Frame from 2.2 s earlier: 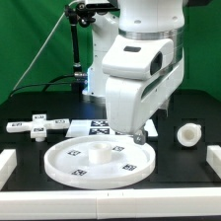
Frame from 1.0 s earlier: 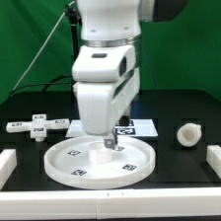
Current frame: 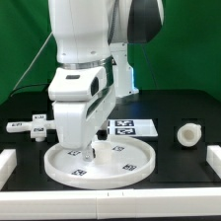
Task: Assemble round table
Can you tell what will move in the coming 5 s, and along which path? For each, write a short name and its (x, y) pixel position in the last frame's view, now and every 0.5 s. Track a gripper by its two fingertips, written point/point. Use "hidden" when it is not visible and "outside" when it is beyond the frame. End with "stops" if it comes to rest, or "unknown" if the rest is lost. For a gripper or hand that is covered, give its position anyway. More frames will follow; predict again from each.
white round tabletop: (100, 162) (100, 161) (101, 161) (113, 162) (137, 166) (155, 170) (158, 171) stops
gripper: (91, 159)/(101, 142) (95, 164)/(105, 146) (98, 160)/(104, 149) (106, 162)/(112, 150) (138, 166)/(141, 155) (156, 172)/(158, 160) (156, 174)/(159, 159) (145, 159)/(151, 143) (139, 137)/(154, 125) (137, 136)/(159, 125) (142, 131)/(176, 126)

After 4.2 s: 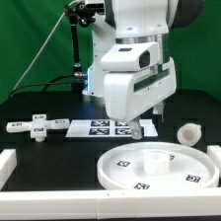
white cylindrical table leg: (189, 134) (189, 134) (189, 134) (189, 134) (189, 134) (189, 134) (189, 134) (189, 134) (189, 134) (186, 134) (180, 128)
gripper: (140, 137)/(156, 125) (135, 135)/(162, 126) (153, 129)/(188, 126) (164, 127)/(198, 127) (165, 132)/(197, 134) (168, 131)/(201, 133) (167, 131)/(199, 133) (172, 128)/(204, 130) (173, 134)/(204, 137) (176, 136)/(201, 137) (176, 135)/(196, 136)

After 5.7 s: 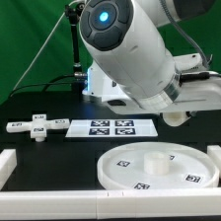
white cylindrical table leg: (175, 114) (171, 117) (171, 117) (169, 117) (170, 115) (166, 116) (158, 120) (157, 125) (158, 130) (158, 133) (154, 135)
gripper: (168, 117)/(189, 115) (160, 121)/(183, 117) (159, 119)/(183, 116) (157, 110)/(182, 106) (158, 110)/(183, 107) (159, 106)/(184, 104) (144, 112)/(170, 110) (144, 117)/(169, 115) (146, 121)/(171, 120) (144, 125)/(169, 123) (144, 125)/(168, 125)

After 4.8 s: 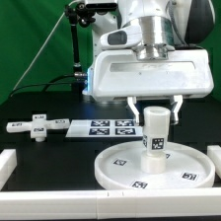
white cylindrical table leg: (156, 135) (151, 135) (149, 135) (151, 135) (153, 135) (150, 135) (150, 135) (150, 135) (153, 135) (155, 135) (157, 135)
gripper: (144, 125)/(168, 124) (138, 126)/(174, 125) (133, 117)/(172, 115) (134, 116)/(173, 113) (142, 122)/(180, 113) (138, 127)/(176, 117) (126, 128)/(163, 119) (133, 127)/(165, 120) (139, 126)/(162, 121) (144, 124)/(168, 123) (150, 123)/(169, 125)

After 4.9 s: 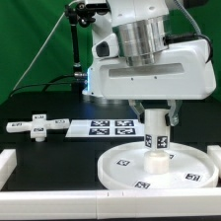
gripper: (149, 123)/(170, 125) (150, 123)/(164, 126) (152, 123)/(159, 127) (150, 121)/(171, 124) (143, 125)/(175, 123) (138, 128)/(178, 120) (138, 129)/(177, 119) (146, 129)/(177, 119) (154, 133)/(169, 122) (161, 134)/(159, 124) (161, 135)/(150, 125)

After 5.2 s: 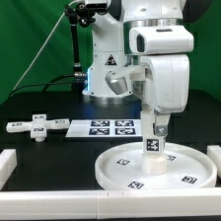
white cylindrical table leg: (154, 136) (156, 137) (156, 137) (156, 138) (157, 138) (154, 138) (156, 137) (156, 138) (157, 139) stops
gripper: (160, 134)/(151, 126) (157, 134)/(153, 127) (153, 134)/(158, 127) (148, 134)/(166, 129) (146, 134)/(169, 130) (143, 132)/(168, 130) (149, 130)/(169, 131) (150, 130)/(168, 132) (144, 130)/(181, 130) (142, 133)/(182, 128) (148, 133)/(182, 126)

